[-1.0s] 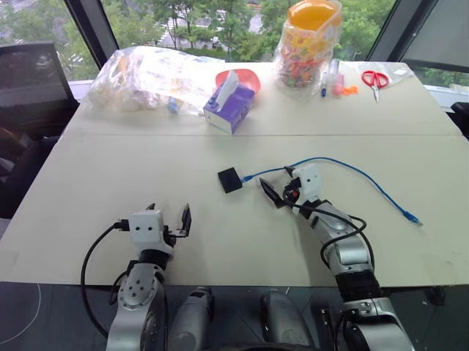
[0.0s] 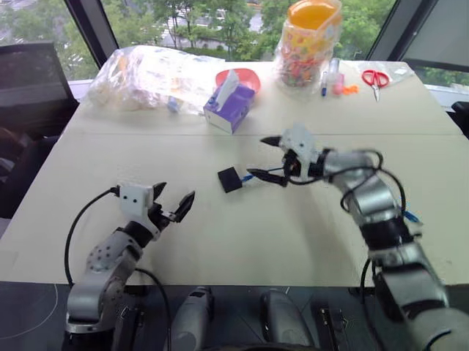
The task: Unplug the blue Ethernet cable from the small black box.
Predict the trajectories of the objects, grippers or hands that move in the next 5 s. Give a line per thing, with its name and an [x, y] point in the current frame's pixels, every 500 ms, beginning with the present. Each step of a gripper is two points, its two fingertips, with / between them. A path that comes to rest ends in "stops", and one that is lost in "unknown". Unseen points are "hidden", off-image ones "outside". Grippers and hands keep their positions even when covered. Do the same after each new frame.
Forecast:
small black box: [230, 180] [225, 180] [225, 180] [222, 172] [220, 143] [217, 142] [214, 153] [210, 156] [210, 164] stops
blue Ethernet cable: [342, 163] [336, 162] [336, 162] [334, 160] [329, 153] [327, 158] [324, 164] [322, 165] [322, 170] stops
left gripper: [166, 182]/[195, 191] [161, 173]/[190, 183] [149, 175]/[180, 183] [149, 171]/[180, 179] [172, 162]/[198, 172] [201, 153]/[220, 164] [212, 153]/[219, 161] [210, 155]/[215, 162] [210, 162]/[213, 170] stops
right gripper: [246, 170]/[259, 140] [256, 183]/[258, 160] [252, 191]/[248, 168] [244, 173]/[242, 168] [241, 146]/[240, 141] [238, 147]/[236, 139] [235, 157]/[233, 149] [235, 171]/[234, 144] [246, 189]/[242, 160] [231, 184]/[228, 160] [229, 173]/[229, 167]

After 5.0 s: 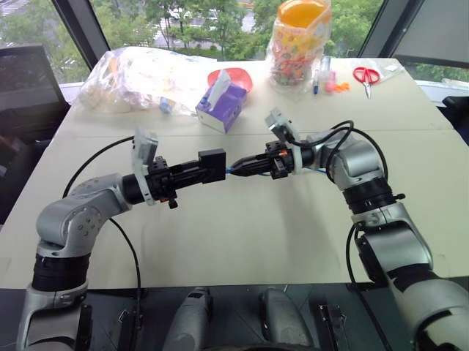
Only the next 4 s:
small black box: [213, 165] [214, 163] [214, 164] [214, 165] [215, 166] [215, 168] [213, 168] [209, 163] [231, 150]
blue Ethernet cable: [322, 171] [323, 170] [323, 170] [324, 171] [324, 171] [323, 172] [328, 171] [350, 166] [356, 161]
left gripper: [212, 163]/[215, 172] [213, 161]/[216, 170] [213, 162]/[216, 171] [214, 163]/[217, 172] [214, 164]/[217, 173] [214, 165]/[217, 174] [212, 165]/[215, 174] [208, 160]/[212, 169] [228, 148]/[234, 154]
right gripper: [229, 173]/[229, 167] [228, 180]/[229, 163] [228, 181]/[229, 164] [229, 181]/[229, 165] [229, 181]/[229, 165] [230, 178]/[230, 168] [237, 175]/[237, 169] [265, 165]/[269, 159] [277, 151]/[295, 137]

